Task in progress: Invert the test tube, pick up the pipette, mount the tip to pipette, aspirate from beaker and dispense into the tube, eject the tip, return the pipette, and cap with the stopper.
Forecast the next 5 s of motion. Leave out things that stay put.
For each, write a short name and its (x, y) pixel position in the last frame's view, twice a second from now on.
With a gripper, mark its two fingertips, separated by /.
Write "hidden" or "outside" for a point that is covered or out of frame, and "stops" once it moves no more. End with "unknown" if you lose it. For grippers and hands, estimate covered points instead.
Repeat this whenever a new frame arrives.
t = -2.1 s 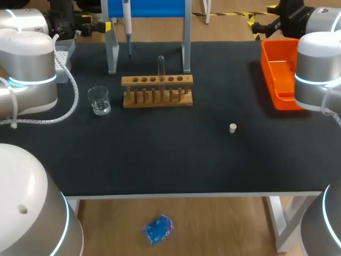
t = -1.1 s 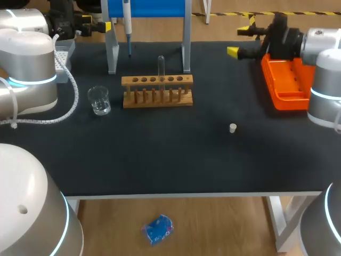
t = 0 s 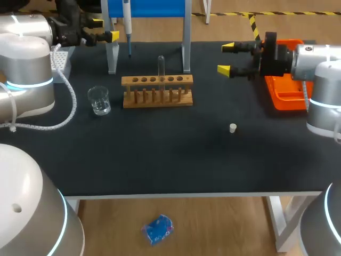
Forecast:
robot's left gripper: (105, 23)/(119, 33) (110, 32)/(117, 47) (118, 34)/(122, 52) (118, 53)/(122, 70) stops
robot's right gripper: (216, 67)/(220, 49) (216, 67)/(220, 49) (216, 67)/(220, 49) (216, 67)/(220, 49) (212, 72)/(214, 53) (188, 74)/(187, 55) (170, 70)/(167, 53) (158, 75)/(155, 59) (155, 76)/(151, 61) (153, 70)/(152, 67) (154, 70)/(154, 66)

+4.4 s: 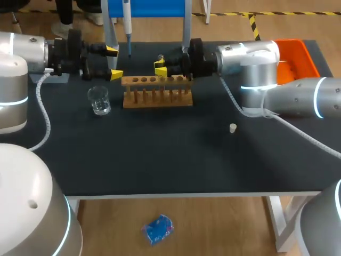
clear glass test tube: (161, 77) (162, 76) (162, 74) (162, 68) (162, 62) (164, 54) (167, 53) stops
robot's right gripper: (153, 71)/(152, 66) (154, 70)/(153, 66) (154, 67)/(153, 63) (153, 61)/(153, 58) (152, 55)/(151, 51) (154, 43)/(154, 40) (158, 43)/(158, 40) (158, 34)/(157, 35) (157, 34)/(157, 38) (157, 38)/(157, 44) (157, 36)/(158, 42)

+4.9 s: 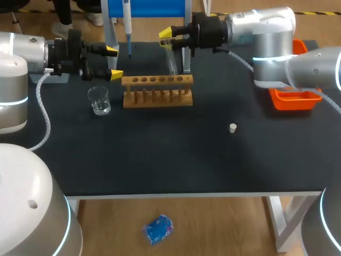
robot's left gripper: (118, 54)/(122, 71) (118, 50)/(122, 69) (118, 33)/(123, 61) (127, 34)/(132, 65) (136, 37)/(139, 67) (155, 40)/(152, 64) (164, 45)/(163, 67) (170, 46)/(170, 68) (175, 50)/(174, 64) (175, 55)/(174, 62) (174, 57)/(174, 62)

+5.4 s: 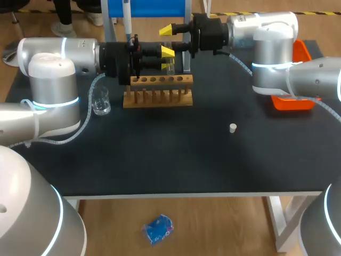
clear glass test tube: (169, 53) (169, 53) (168, 52) (168, 52) (168, 52) (168, 52) (168, 52) (168, 52) (168, 52) (168, 51) (168, 45)
robot's left gripper: (175, 56)/(174, 61) (174, 56)/(174, 61) (174, 56)/(174, 61) (174, 56)/(174, 61) (174, 56)/(174, 61) (174, 56)/(174, 61) (174, 56)/(174, 61) (174, 56)/(174, 61) (174, 56)/(174, 61) (174, 56)/(174, 61) (174, 43)/(174, 50)
robot's right gripper: (157, 34)/(158, 45) (158, 26)/(158, 48) (176, 32)/(177, 46) (179, 31)/(181, 44) (191, 53)/(193, 51) (189, 65)/(191, 51) (192, 66)/(194, 49) (194, 77)/(193, 57) (190, 80)/(190, 61) stops

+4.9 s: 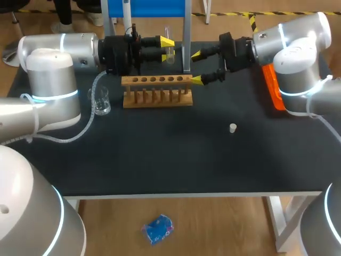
clear glass test tube: (169, 45) (164, 44) (162, 41) (162, 44) (162, 48) (164, 52) (165, 54) (164, 53) (166, 51) (163, 50) (162, 51)
robot's left gripper: (174, 46)/(175, 52) (169, 37)/(170, 44) (168, 34)/(169, 41) (169, 39)/(170, 46) (170, 40)/(170, 46) (170, 43)/(171, 48) (171, 42)/(172, 47) (167, 40)/(169, 44) (171, 37)/(172, 40) (166, 36)/(168, 39) (165, 38)/(166, 41)

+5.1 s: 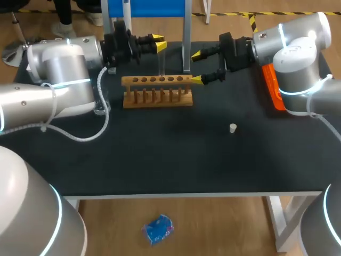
clear glass test tube: (161, 51) (161, 53) (161, 55) (161, 58) (161, 61) (161, 62) (162, 62) (162, 64) (162, 66) (162, 69) (163, 71)
robot's left gripper: (165, 39)/(166, 42) (164, 41)/(166, 45) (166, 45)/(167, 49) (163, 47)/(165, 51) (164, 49)/(166, 53) (165, 51)/(166, 55) (165, 51)/(167, 55) (165, 53)/(167, 57) (165, 57)/(166, 61) (165, 59)/(167, 63) (166, 62)/(167, 66)

